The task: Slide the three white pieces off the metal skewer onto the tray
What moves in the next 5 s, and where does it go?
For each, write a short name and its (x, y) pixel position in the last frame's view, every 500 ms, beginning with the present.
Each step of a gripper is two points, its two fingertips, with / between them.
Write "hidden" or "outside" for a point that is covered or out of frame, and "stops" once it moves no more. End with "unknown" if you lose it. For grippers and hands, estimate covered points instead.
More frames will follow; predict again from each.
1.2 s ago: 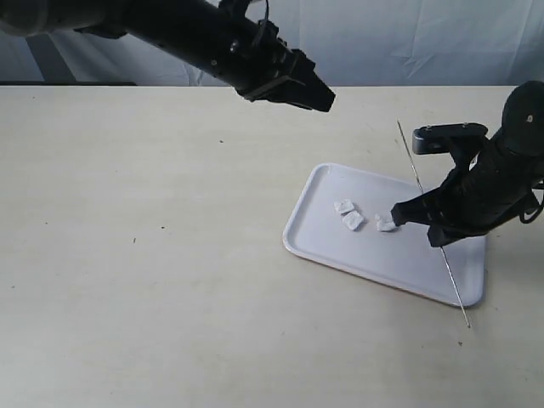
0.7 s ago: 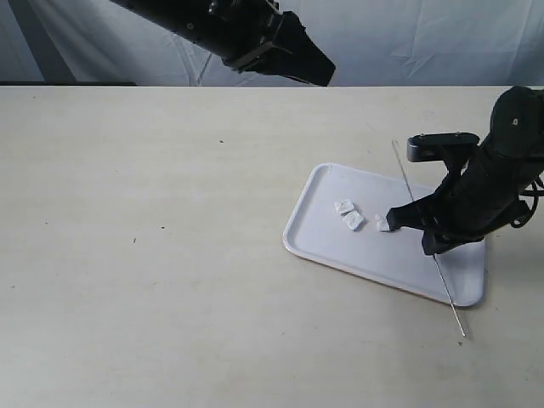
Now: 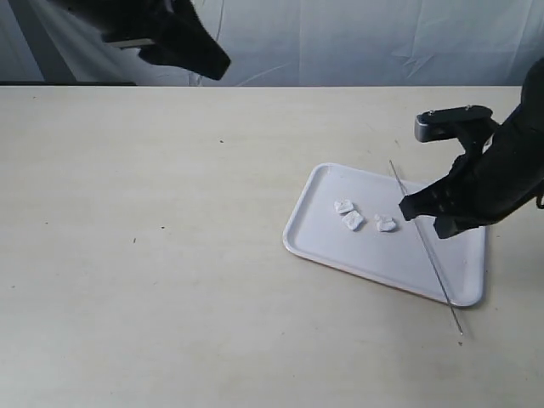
robot's left gripper: (212, 59)/(228, 70) outside/(29, 92) outside outside outside outside outside outside outside outside outside
robot's right gripper: (427, 239)/(428, 239) (438, 188)/(438, 188) (485, 190)/(485, 190) (494, 217)/(494, 217) outside outside outside stops

